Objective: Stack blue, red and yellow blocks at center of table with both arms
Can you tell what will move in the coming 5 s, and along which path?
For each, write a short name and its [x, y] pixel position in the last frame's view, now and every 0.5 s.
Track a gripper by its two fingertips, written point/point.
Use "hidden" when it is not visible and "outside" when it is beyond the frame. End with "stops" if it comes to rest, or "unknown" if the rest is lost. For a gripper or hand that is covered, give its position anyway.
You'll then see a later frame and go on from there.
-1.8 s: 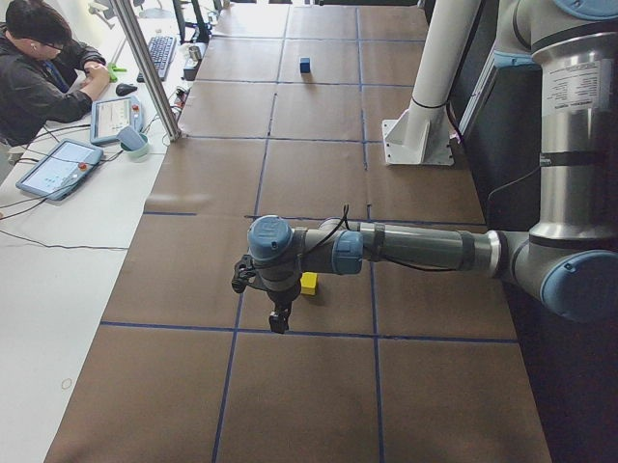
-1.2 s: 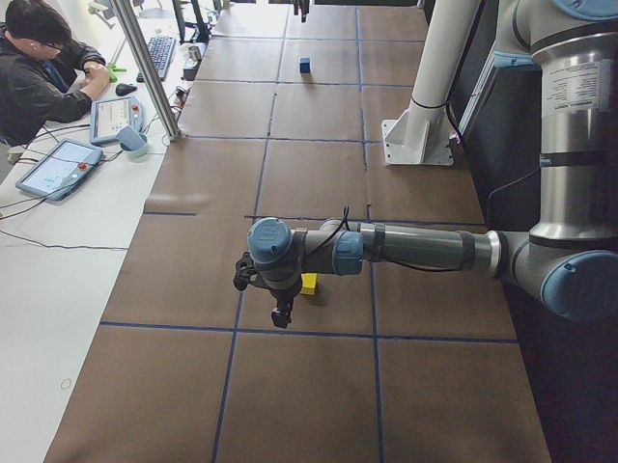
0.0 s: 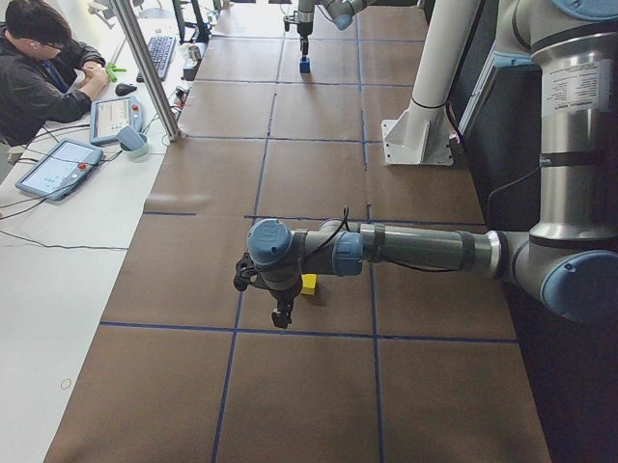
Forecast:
blue block: [304, 66] [304, 66] [304, 66] [304, 66] [300, 75] [295, 85] [290, 107] [286, 129] [288, 133] stops
robot's right gripper: [307, 64]/[305, 55] [309, 69]/[306, 59] [308, 72]/[305, 63] [307, 75]/[305, 68] [306, 73]/[303, 68] [298, 89]/[297, 83] [289, 122]/[289, 115] [290, 140]/[291, 132] [292, 143]/[293, 135] [291, 144]/[292, 133] [272, 126]/[276, 114]

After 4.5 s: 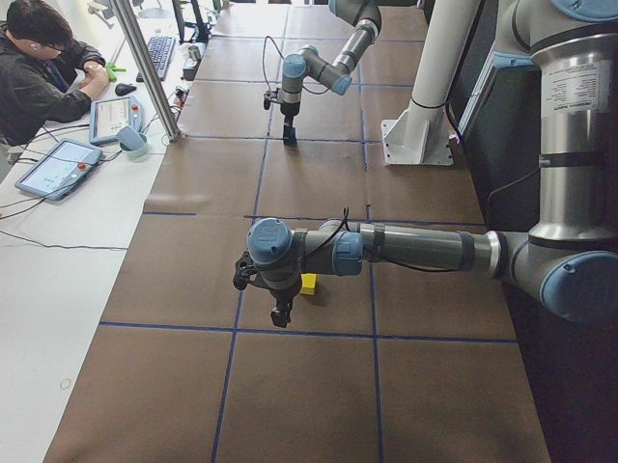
robot's left gripper: [287, 320]/[297, 287] [287, 319]/[297, 286] [280, 311]/[291, 280] [258, 291]/[273, 261] [247, 280]/[265, 252] [254, 256]/[274, 233] [261, 244]/[282, 227] [269, 248]/[292, 233] [277, 249]/[299, 234] [282, 250]/[302, 235] [284, 246]/[299, 234]
robot's right gripper: [290, 144]/[292, 133] [271, 124]/[274, 112] [259, 75]/[260, 65] [283, 41]/[279, 32] [311, 16]/[307, 8] [320, 9]/[317, 1] stops

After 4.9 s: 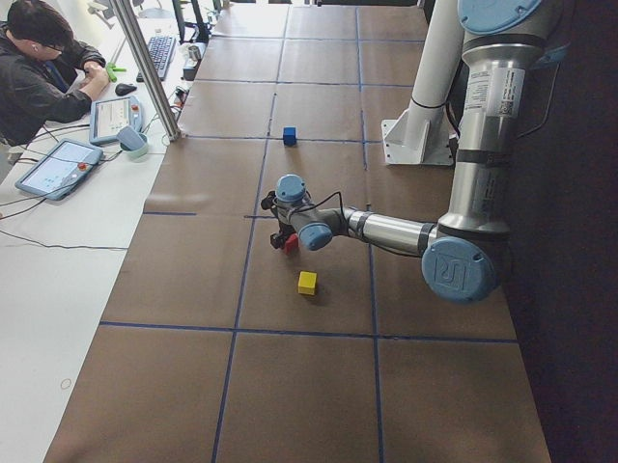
red block: [289, 242] [289, 220] [290, 198] [289, 162] [289, 120] [289, 123] stops
robot's left gripper: [282, 247]/[301, 234] [285, 242]/[297, 233] [286, 212]/[296, 202] [290, 162]/[295, 152] [287, 129]/[289, 120] [288, 130]/[290, 121] stops

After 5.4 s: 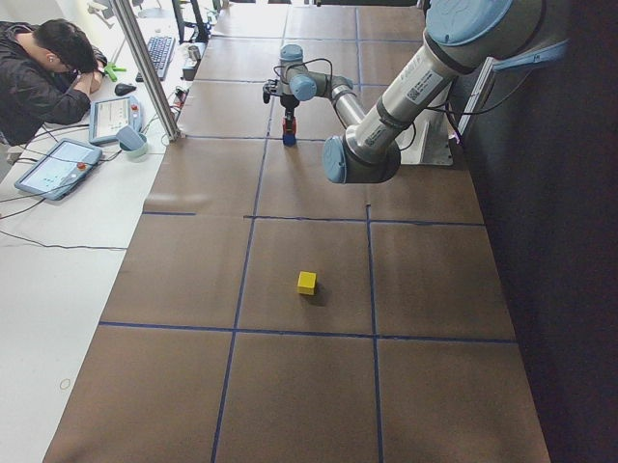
yellow block: [307, 283] [307, 283] [307, 283] [307, 283] [307, 283] [307, 283] [307, 283] [307, 283] [307, 283] [307, 283] [303, 262]
robot's left gripper: [289, 134]/[290, 125] [289, 133]/[290, 124] [285, 130]/[287, 116] [274, 132]/[278, 115] [268, 190]/[276, 171] [286, 273]/[296, 248] [295, 295]/[300, 268] [301, 299]/[305, 273] [306, 296]/[309, 270] [310, 296]/[313, 271] [309, 296]/[312, 276]

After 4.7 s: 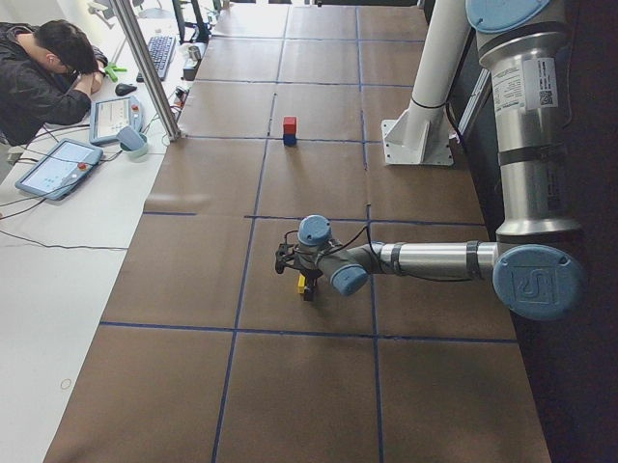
yellow block: [307, 283] [300, 249] [293, 215] [289, 174] [292, 120] [290, 116] stops
robot's left gripper: [310, 297]/[313, 273] [308, 291]/[310, 276] [301, 255]/[303, 241] [286, 183]/[290, 171] [293, 128]/[295, 118] [291, 114]/[291, 105] [291, 121]/[291, 112] [290, 123]/[290, 115] [289, 125]/[290, 116] [289, 125]/[290, 116] [289, 123]/[290, 108]

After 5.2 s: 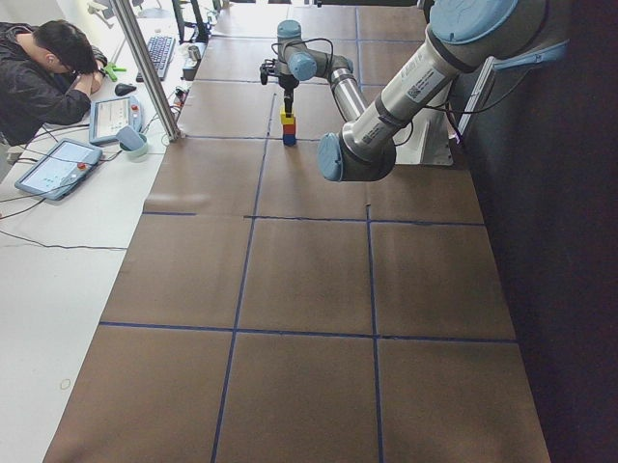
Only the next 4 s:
robot's left gripper: [288, 117]/[289, 102] [283, 122]/[286, 106] [267, 177]/[277, 158] [259, 262]/[272, 235] [288, 327]/[297, 293] [296, 337]/[304, 303] stops

